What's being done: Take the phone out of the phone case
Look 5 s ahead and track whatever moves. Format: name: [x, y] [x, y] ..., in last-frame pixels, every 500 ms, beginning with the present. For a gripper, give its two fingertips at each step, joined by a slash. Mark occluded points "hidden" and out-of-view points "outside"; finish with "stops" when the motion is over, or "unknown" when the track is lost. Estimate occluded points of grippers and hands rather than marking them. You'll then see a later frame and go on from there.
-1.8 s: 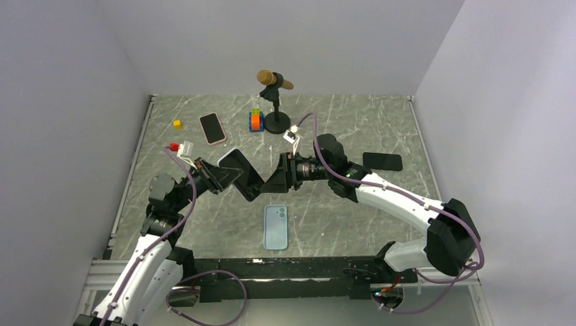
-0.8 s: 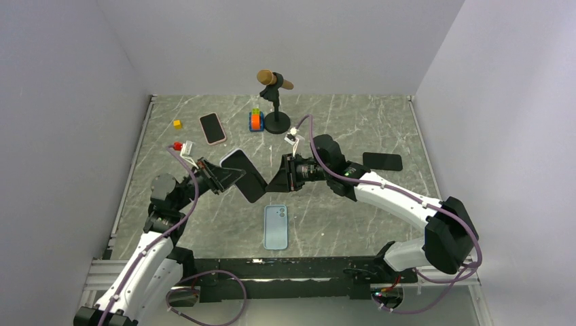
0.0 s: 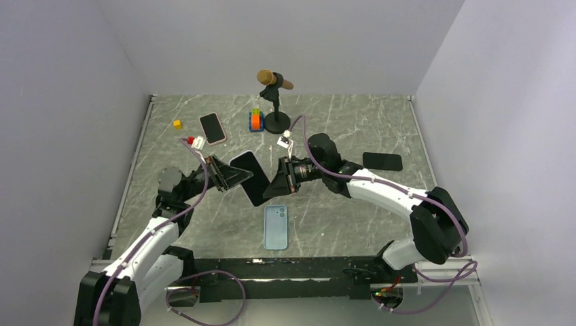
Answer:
black phone with purple edge: [251, 178] [253, 177] [254, 180] [260, 170] [265, 164] [265, 164] [265, 166] [282, 157] [293, 152] [294, 155] [308, 161]
lavender phone case: [251, 178] [253, 177] [254, 180] [260, 170] [265, 164] [265, 164] [255, 163] [253, 192] [253, 223] [254, 229] [254, 232]
robot's left gripper: [253, 173]/[253, 173] [254, 172]/[254, 173] [255, 175]/[255, 175] [254, 177]/[256, 183] [253, 177]/[255, 185] [259, 181]/[261, 186] [258, 176]/[258, 176] [252, 215]/[252, 215] [248, 237]/[249, 236] [248, 245]/[249, 245] [245, 246]/[249, 245]
robot's right gripper: [262, 195]/[264, 195] [261, 195]/[262, 194] [260, 195]/[260, 195] [264, 185]/[264, 185] [271, 179]/[270, 179] [270, 180]/[270, 180] [267, 180]/[267, 180] [290, 159]/[291, 159] [295, 167]/[296, 167] [296, 169]/[297, 170] [297, 172]/[298, 172]

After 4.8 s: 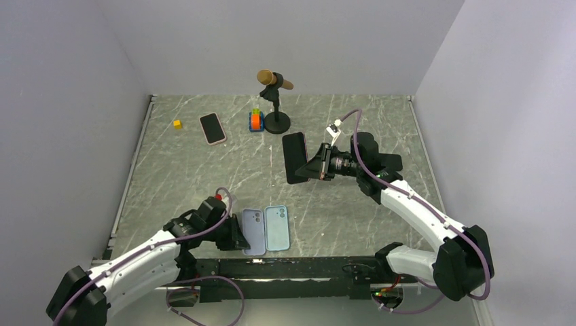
black phone with purple edge: [295, 158] [335, 168] [375, 179] [381, 175] [385, 173] stops
phone in pink case: [212, 128] [212, 128] [212, 128] [212, 128] [212, 128] [212, 128] [212, 128] [212, 128] [212, 128] [212, 130] [214, 148]
robot's left gripper: [247, 247]/[249, 247] [229, 239]/[251, 236] [222, 215]/[246, 210] [236, 202]/[257, 196] [240, 198]/[261, 193] [238, 193]/[261, 190] [215, 181]/[238, 172] [200, 151]/[222, 140] [202, 138]/[224, 131] [204, 143]/[224, 136] [205, 165]/[222, 159]
robot's right gripper: [297, 172]/[298, 172] [305, 170]/[305, 170] [367, 183]/[368, 184] [377, 180]/[377, 181] [375, 171]/[375, 179] [374, 169]/[379, 192] [341, 165]/[359, 176] [322, 173]/[339, 180] stops

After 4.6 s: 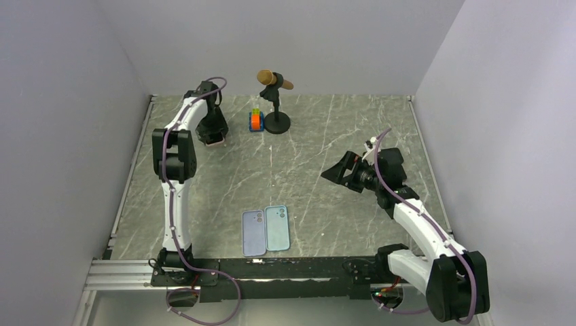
phone in pink case: [212, 131] [215, 154] [215, 165] [213, 166] [208, 167] [208, 167] [208, 167] [208, 167] [208, 167] [208, 167] [205, 172]
robot's left gripper: [207, 143]/[222, 138] [206, 174]/[229, 169] [202, 165]/[224, 158] [207, 166]/[221, 162] [198, 172]/[218, 165] [195, 173]/[217, 163] [198, 173]/[218, 163] [198, 172]/[219, 161] [199, 170]/[219, 159] [199, 170]/[217, 160] [196, 174]/[214, 164]

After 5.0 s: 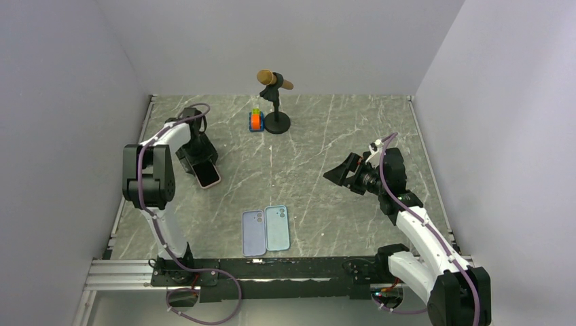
phone in pink case: [204, 172] [218, 172] [271, 187] [282, 195] [277, 188] [272, 181] [282, 171] [284, 166] [279, 171] stops
robot's left gripper: [196, 174]/[213, 165] [209, 171]/[228, 165] [262, 181]/[281, 189] [273, 188]/[292, 197] [255, 178]/[276, 173] [260, 181]/[280, 174] [255, 170]/[275, 163] [268, 167]/[277, 165] [280, 163]/[281, 163] stops
robot's right gripper: [325, 174]/[341, 181] [323, 176]/[338, 184] [304, 172]/[317, 178] [298, 176]/[309, 181] [287, 185]/[299, 187] [274, 194]/[280, 194] [283, 189]/[284, 190] [287, 184]/[287, 184] [284, 191]/[283, 190] [287, 195]/[287, 193] [288, 201]/[288, 199]

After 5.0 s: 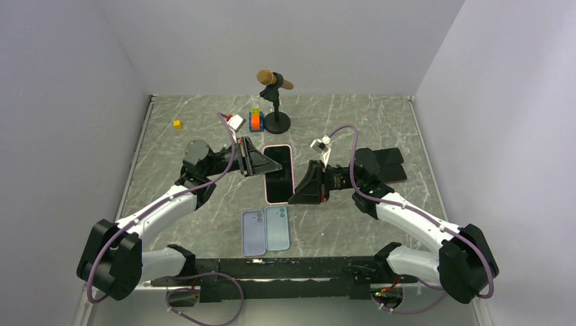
phone in pink case: [278, 174] [276, 179] [274, 179] [273, 175] [272, 171] [272, 167] [273, 167] [280, 170] [280, 178] [271, 168] [264, 152]
robot's left gripper: [282, 166]/[282, 166] [282, 171]/[282, 171] [279, 172]/[279, 170] [280, 168]/[279, 167] [282, 161]/[282, 159] [278, 158]/[278, 157] [278, 157]/[278, 156] [274, 159]/[276, 157] [279, 167]/[279, 167] [261, 157]/[262, 156] [254, 145]/[253, 144]
robot's right gripper: [288, 201]/[287, 199] [285, 207]/[285, 206] [283, 206]/[283, 204] [282, 204]/[282, 202] [276, 191]/[276, 191] [286, 203]/[290, 190] [277, 180]/[283, 174] [281, 178]/[282, 178] [286, 185]/[286, 185] [282, 187]/[285, 182] [276, 180]/[277, 178]

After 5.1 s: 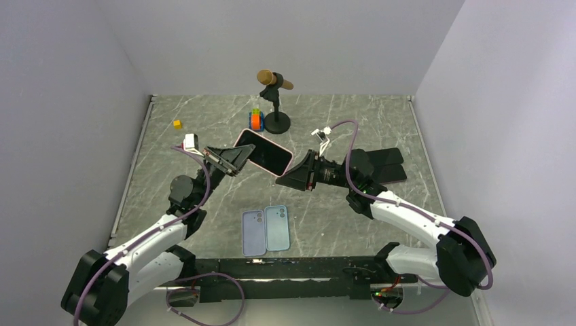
phone in pink case: [264, 152] [264, 152] [266, 151] [274, 150] [281, 161] [282, 179] [280, 184] [280, 180] [276, 180] stops
robot's left gripper: [254, 145]/[253, 144] [254, 145]/[254, 144] [259, 143]/[258, 143] [266, 139]/[266, 138] [279, 154]/[279, 154] [280, 169]/[280, 170] [278, 171]/[278, 172] [279, 168]/[278, 168] [278, 169]/[278, 169] [279, 162]/[278, 161] [274, 161]/[274, 162]
robot's right gripper: [276, 180]/[277, 178] [275, 176]/[276, 175] [277, 177]/[278, 177] [280, 177]/[280, 175] [289, 197]/[293, 186] [295, 202]/[297, 196] [295, 206]/[295, 200] [295, 207]/[294, 204] [291, 210]/[290, 207] [286, 204]/[286, 201] [290, 193]/[297, 183]

